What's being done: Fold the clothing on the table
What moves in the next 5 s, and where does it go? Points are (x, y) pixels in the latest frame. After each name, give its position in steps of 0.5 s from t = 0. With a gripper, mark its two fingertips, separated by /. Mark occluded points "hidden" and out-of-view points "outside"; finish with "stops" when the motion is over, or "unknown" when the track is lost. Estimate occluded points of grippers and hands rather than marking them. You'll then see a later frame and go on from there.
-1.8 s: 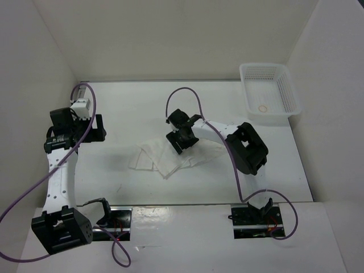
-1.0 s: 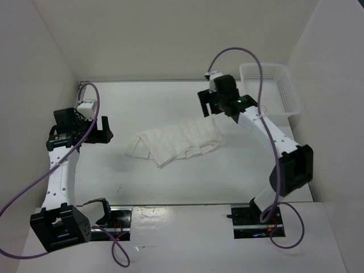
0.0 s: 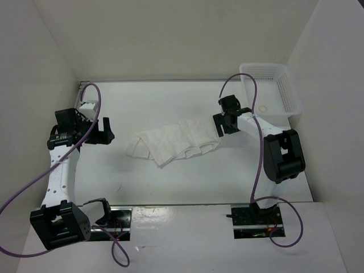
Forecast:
robot's left gripper: (95, 134)/(114, 136) (96, 134)/(114, 136) (96, 135)/(114, 137) (113, 137)/(129, 142) (132, 139)/(146, 144) (141, 147)/(150, 149) (147, 150)/(152, 151) (150, 154)/(156, 156) (150, 156)/(156, 157) (154, 154)/(154, 154) (155, 145)/(155, 145)
robot's right gripper: (223, 134)/(238, 130) (221, 135)/(236, 130) (219, 137)/(233, 133) (217, 141)/(232, 137) stops

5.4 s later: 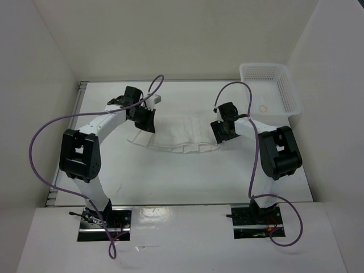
robot's left gripper: (154, 131)/(154, 131) (147, 122)/(147, 122) (142, 126)/(148, 129) (117, 109)/(127, 112) (134, 125)/(143, 128) (144, 107)/(153, 110) (156, 124)/(163, 127) (152, 131)/(158, 133) (151, 118)/(157, 121) (149, 126)/(154, 128) (142, 126)/(149, 128)

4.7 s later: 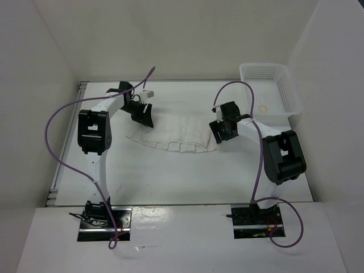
white pleated skirt: (173, 133) (171, 133) (170, 133) (170, 133) (169, 133) (167, 134) (168, 141) (171, 144) (173, 146) stops
robot's left gripper: (147, 125)/(153, 127) (139, 120)/(147, 123) (100, 119)/(119, 122) (79, 139)/(100, 137) (76, 138)/(98, 136) (77, 138)/(98, 136) (78, 138)/(99, 136) (89, 137)/(109, 138) (122, 142)/(134, 147) (130, 136)/(140, 141) (134, 140)/(142, 147)
robot's right gripper: (217, 141)/(229, 136) (217, 135)/(230, 129) (183, 130)/(198, 121) (165, 123)/(182, 118) (160, 137)/(176, 131) (160, 141)/(175, 133) (168, 150)/(180, 138) (169, 153)/(179, 140) (215, 135)/(229, 124) (233, 135)/(250, 128) (235, 134)/(252, 128)

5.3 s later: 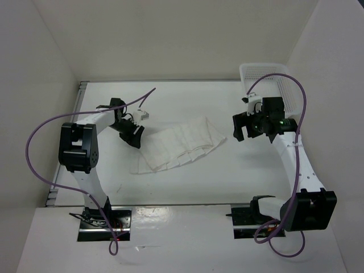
robot's left gripper: (134, 142)/(140, 147) (143, 142)/(144, 143) (135, 147)/(135, 147) (135, 151)/(136, 151) (139, 152)/(139, 152) (140, 152)/(140, 152) (139, 152)/(140, 152) (139, 152)/(140, 152) (139, 151)/(139, 152) (143, 148)/(143, 148) (149, 143)/(149, 144)
robot's right gripper: (234, 134)/(251, 128) (232, 138)/(249, 132) (224, 142)/(238, 138) (214, 135)/(225, 133) (210, 129)/(220, 126) (201, 134)/(209, 129) (209, 135)/(213, 133) (208, 139)/(212, 137) (207, 143)/(207, 143) (209, 128)/(209, 128) (193, 123)/(193, 123)

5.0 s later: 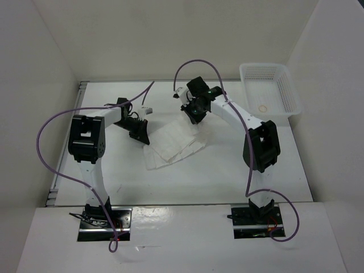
white pleated skirt: (176, 142) (172, 147) (171, 148) (171, 148) (172, 148) (172, 148) (172, 148) (171, 146) (167, 146) (164, 147) (163, 148)
robot's left gripper: (149, 143)/(149, 144) (150, 144)/(151, 144) (150, 144)/(151, 144) (150, 143)/(151, 144) (110, 122)/(124, 125) (137, 142)/(147, 149) (143, 140)/(151, 145) (150, 143)/(150, 143) (149, 129)/(149, 129) (146, 148)/(148, 150) (125, 142)/(134, 145)
robot's right gripper: (193, 123)/(193, 123) (170, 135)/(170, 135) (163, 152)/(163, 151) (137, 136)/(141, 126) (204, 127)/(213, 118) (223, 136)/(235, 128) (224, 136)/(235, 128) (225, 137)/(237, 130) (225, 137)/(237, 130) (225, 138)/(237, 131) (200, 144)/(208, 133)

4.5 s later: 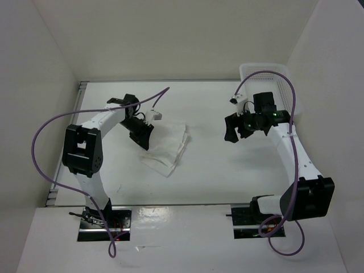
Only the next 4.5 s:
white pleated skirt: (164, 147) (163, 148) (163, 148) (161, 149) (159, 151) (156, 153) stops
robot's left gripper: (146, 147)/(148, 149) (127, 143)/(136, 147) (100, 137)/(114, 139) (73, 142)/(91, 137) (61, 145)/(81, 139) (61, 146)/(81, 139) (61, 145)/(81, 139) (61, 148)/(81, 141) (56, 144)/(80, 139) (57, 144)/(80, 139)
robot's right gripper: (225, 138)/(237, 131) (202, 143)/(211, 133) (169, 159)/(174, 145) (152, 130)/(162, 115) (150, 148)/(157, 133) (143, 161)/(148, 145) (202, 82)/(222, 70) (269, 124)/(292, 127) (276, 122)/(300, 126) (277, 122)/(300, 127)

